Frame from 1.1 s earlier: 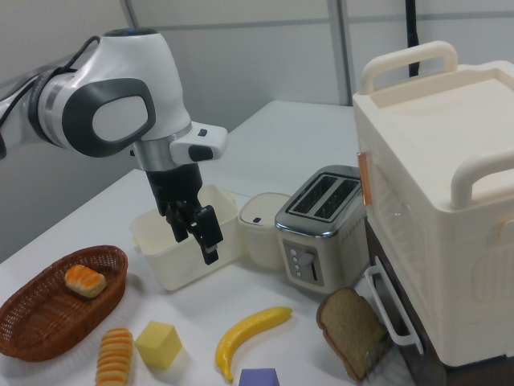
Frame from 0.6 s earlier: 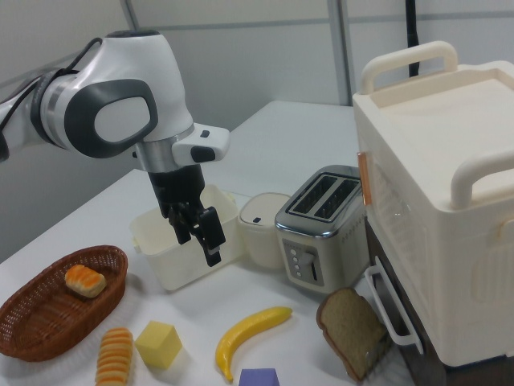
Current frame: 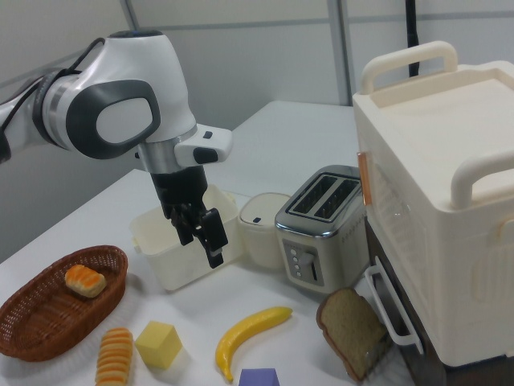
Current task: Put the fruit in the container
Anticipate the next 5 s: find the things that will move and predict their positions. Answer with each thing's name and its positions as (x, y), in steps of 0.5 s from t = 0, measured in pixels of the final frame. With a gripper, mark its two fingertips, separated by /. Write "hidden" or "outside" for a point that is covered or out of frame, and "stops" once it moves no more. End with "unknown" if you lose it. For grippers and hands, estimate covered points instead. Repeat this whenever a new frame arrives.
gripper: (217, 264)/(190, 243) (217, 264)/(190, 243) (217, 264)/(190, 244) (218, 265)/(190, 244) (218, 265)/(190, 244) (218, 264)/(190, 245) (218, 265)/(190, 245) (214, 267)/(186, 245) (230, 289)/(203, 263) (267, 320)/(239, 294) (278, 339)/(250, 313)

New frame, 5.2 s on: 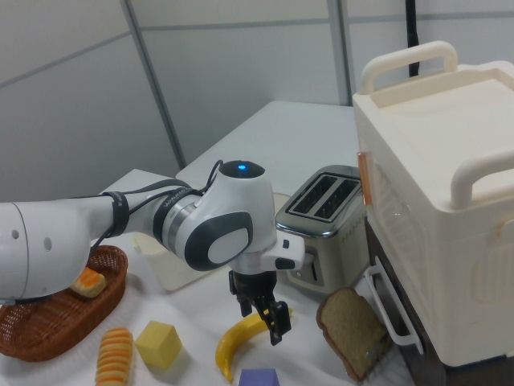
yellow banana: (244, 332) (244, 331) (245, 331) (238, 315) (209, 267) (166, 226) (148, 222) (179, 242) hidden hidden hidden
gripper: (277, 341)/(249, 315) (263, 338)/(238, 314) (256, 346)/(237, 328) (252, 333)/(244, 325) (220, 273)/(213, 265) (167, 233)/(162, 225) (151, 220)/(149, 210) (171, 216)/(174, 193) (176, 213)/(176, 187) (165, 226)/(146, 211) (209, 249)/(178, 234)

